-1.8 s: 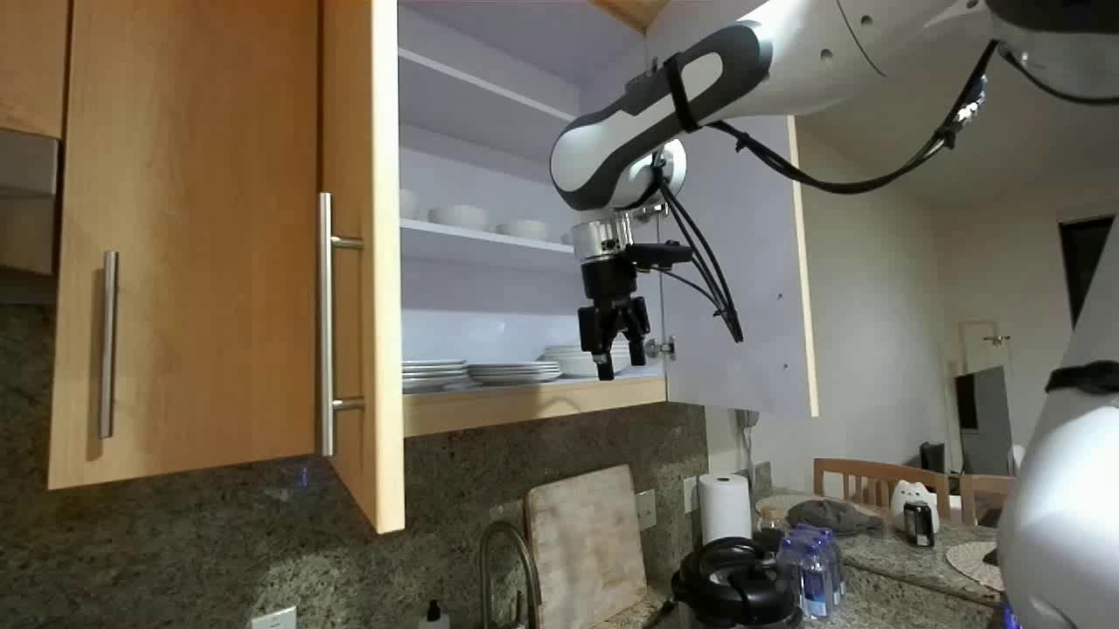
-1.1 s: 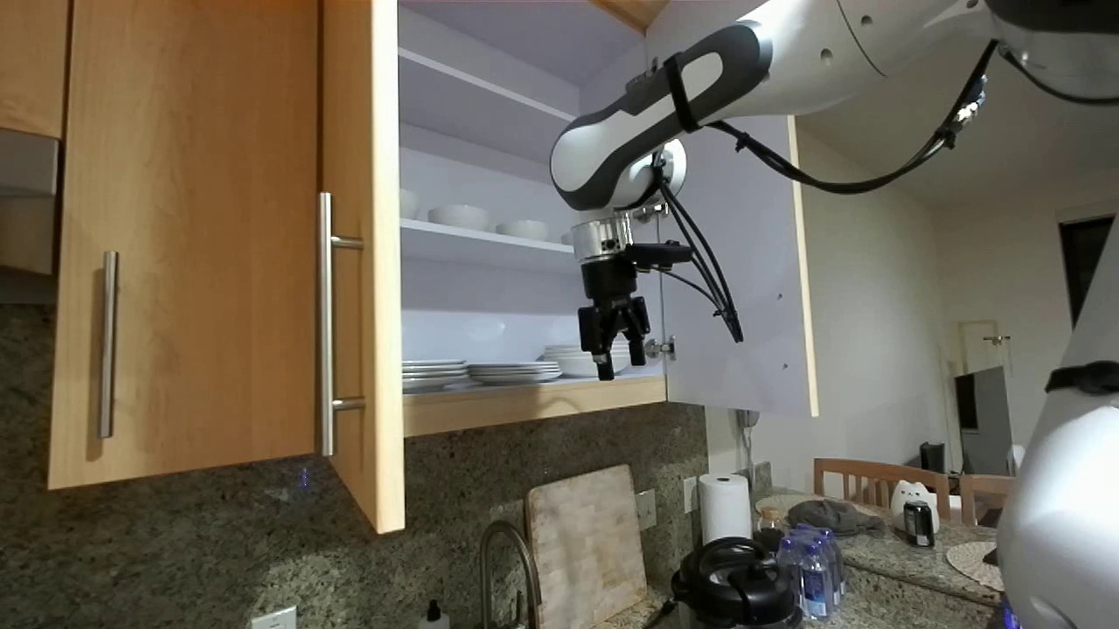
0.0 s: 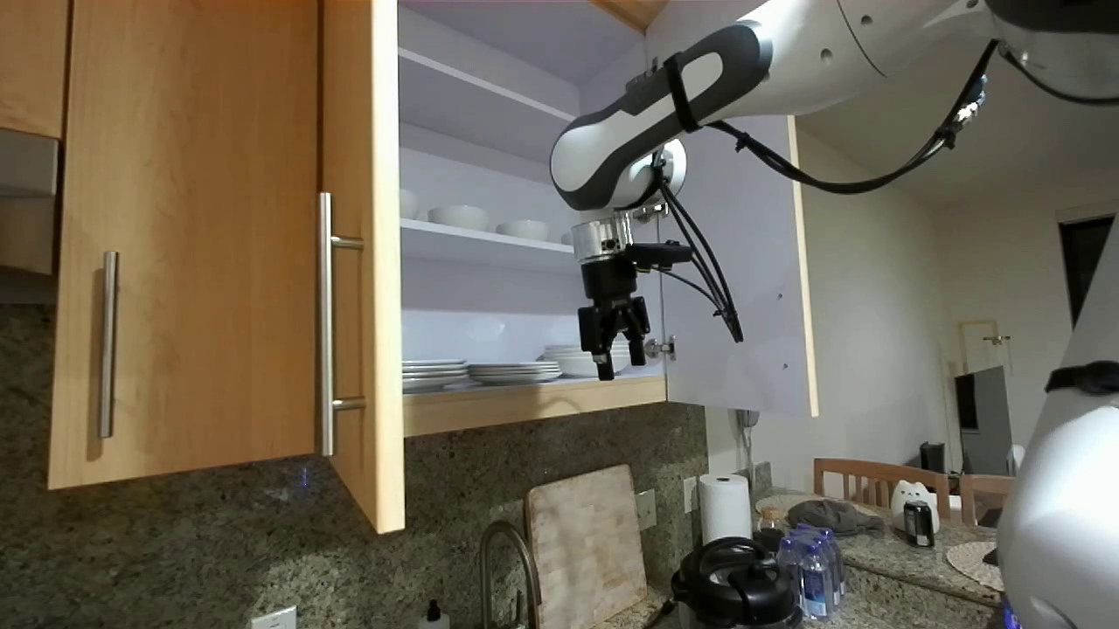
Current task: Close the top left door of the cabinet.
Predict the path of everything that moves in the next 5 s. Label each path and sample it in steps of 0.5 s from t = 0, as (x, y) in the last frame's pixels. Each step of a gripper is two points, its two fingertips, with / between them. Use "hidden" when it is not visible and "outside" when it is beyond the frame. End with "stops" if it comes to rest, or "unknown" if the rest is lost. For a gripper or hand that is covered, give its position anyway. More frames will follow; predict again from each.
gripper: (640, 365)/(609, 380) (631, 360)/(601, 374) (627, 336)/(597, 349) (633, 302)/(600, 316) (636, 264)/(600, 279) (623, 249)/(599, 262) (606, 226)/(602, 228) (560, 198)/(560, 199) (529, 237)/(529, 237) (527, 319)/(527, 320) (540, 330)/(539, 330)

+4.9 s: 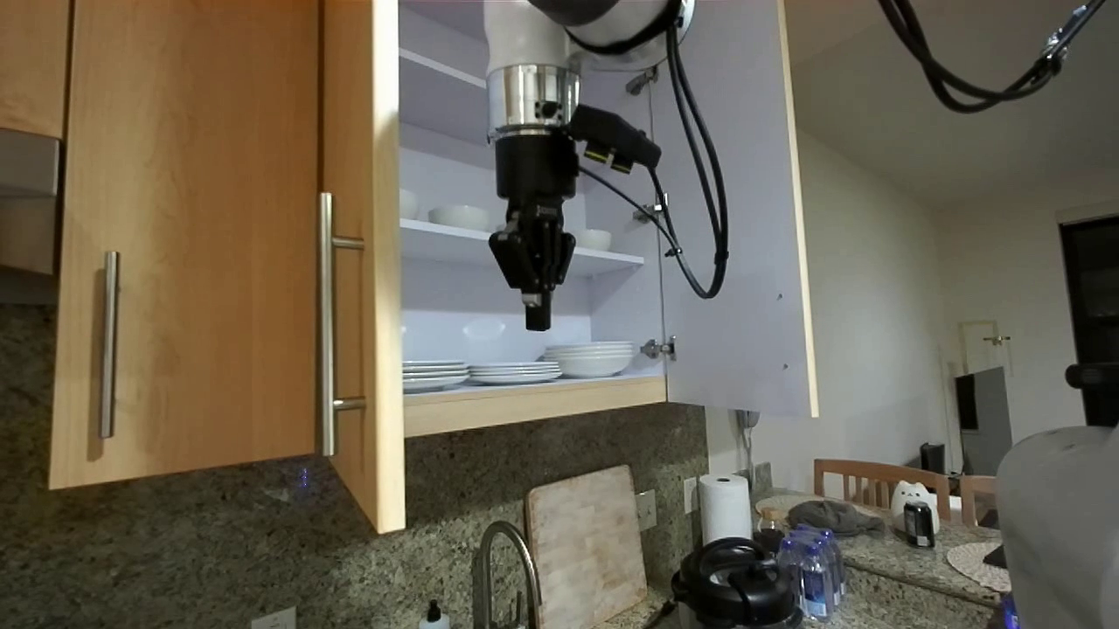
gripper: (540, 329)/(539, 330) (541, 378)/(541, 378) (548, 411)/(547, 411) (529, 388)/(529, 388) (498, 328)/(498, 329) (451, 286)/(451, 286) (387, 303)/(387, 303) (342, 288)/(342, 288) (310, 253)/(310, 254) (331, 242)/(331, 242) (348, 227)/(348, 228)

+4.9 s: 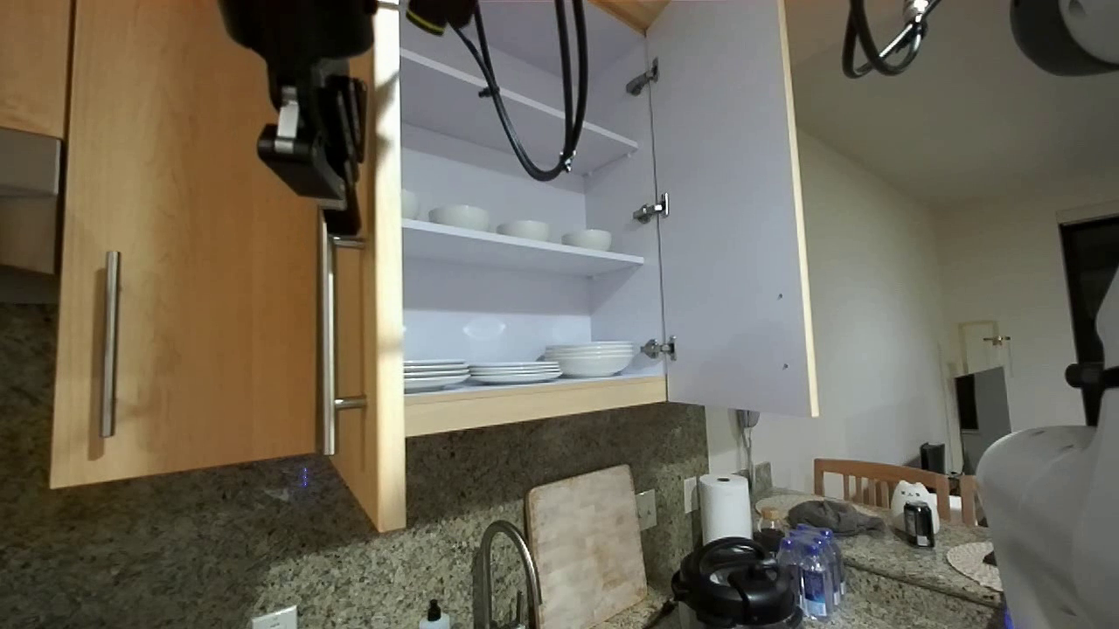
wooden cabinet door with metal handle: (362, 248) (374, 247) (386, 246) (419, 240) (446, 233) (458, 228) (458, 226) (458, 224) (455, 223) stops
gripper: (347, 229)/(346, 229) (360, 224)/(360, 225) (397, 213)/(397, 214) (468, 222)/(468, 223) (533, 236)/(533, 236) (544, 216)/(543, 216) (543, 208)/(542, 209) (527, 222)/(527, 223) (522, 227)/(521, 227) (517, 228)/(517, 228) (514, 242)/(513, 242)

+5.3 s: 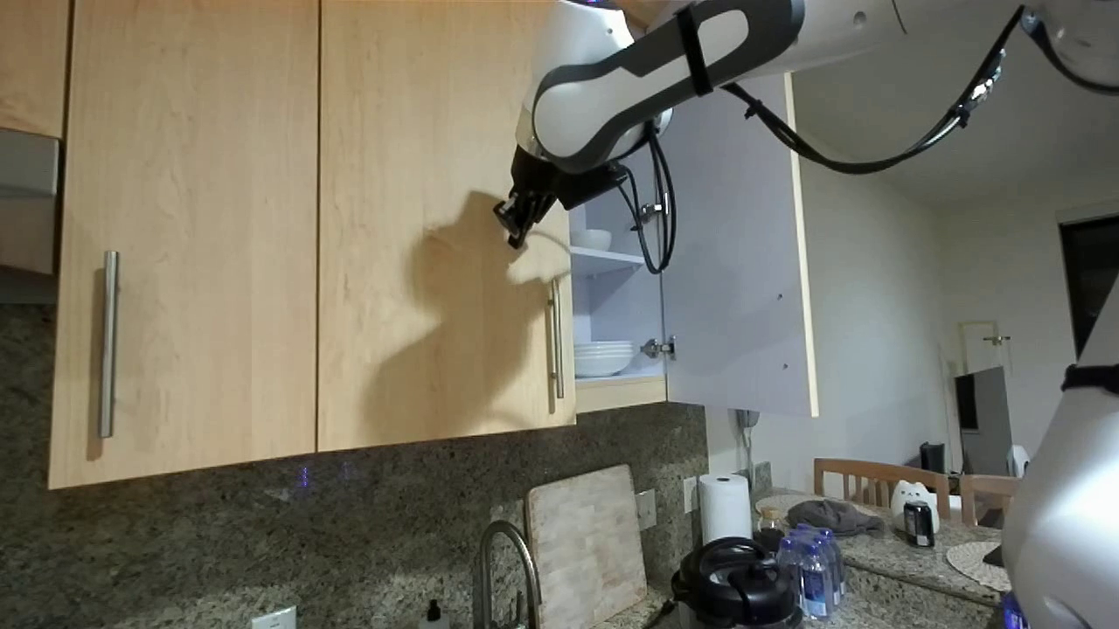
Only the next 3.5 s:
gripper: (515, 245)/(515, 245) (527, 257)/(527, 257) (540, 329)/(539, 329) (563, 398)/(562, 398) (622, 426)/(599, 429) (692, 409)/(644, 412) (741, 402)/(692, 410) (745, 400)/(697, 411)

